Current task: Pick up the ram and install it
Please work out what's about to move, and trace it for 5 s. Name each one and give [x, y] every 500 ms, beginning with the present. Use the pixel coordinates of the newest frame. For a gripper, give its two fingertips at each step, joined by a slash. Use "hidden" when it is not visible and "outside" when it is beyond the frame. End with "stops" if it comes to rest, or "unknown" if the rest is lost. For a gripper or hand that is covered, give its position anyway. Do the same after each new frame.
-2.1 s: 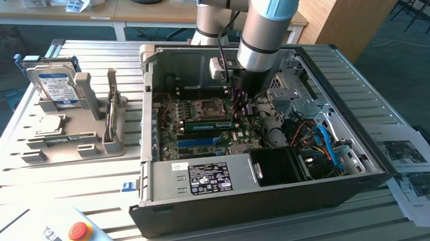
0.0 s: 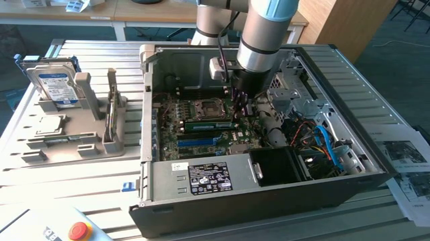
gripper: [235, 120]/[235, 121] [235, 120]/[235, 120] [235, 119]/[235, 119] [235, 118]/[235, 118] [236, 117]/[236, 117] [236, 116]/[236, 116] [236, 116]/[236, 116] [235, 116]/[235, 116] [232, 116]/[232, 116] [227, 116]/[227, 116] [221, 116]/[221, 117]

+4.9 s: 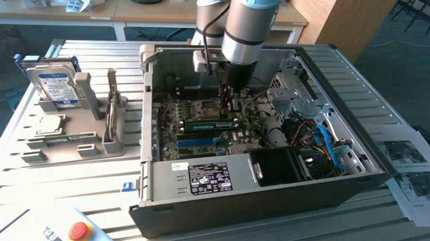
gripper: [223, 116]/[223, 116] [217, 117]/[217, 117] [212, 117]/[212, 117] [208, 117]/[208, 117] [205, 117]/[205, 117] [205, 117]/[205, 117] [205, 118]/[205, 118] stops

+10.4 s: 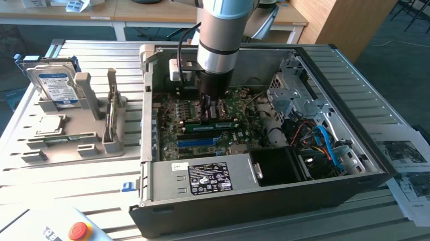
gripper: [204, 123]/[204, 123] [204, 123]/[204, 124] [204, 123]/[204, 123] [204, 122]/[204, 122] [205, 120]/[205, 120] [205, 117]/[205, 117] [205, 115]/[205, 115] [206, 112]/[206, 112] [206, 109]/[206, 110] [206, 107]/[206, 107] [207, 103]/[207, 104]

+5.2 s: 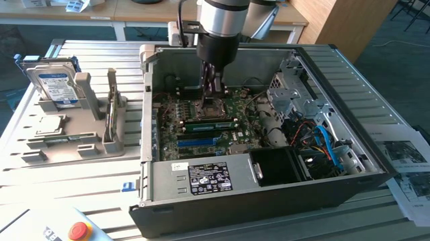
gripper: [207, 102]/[207, 102] [207, 99]/[207, 99] [208, 96]/[208, 96] [208, 93]/[208, 94] [208, 93]/[208, 93] [209, 93]/[209, 93] [212, 93]/[212, 93] [216, 93]/[216, 93] [219, 93]/[219, 93] stops

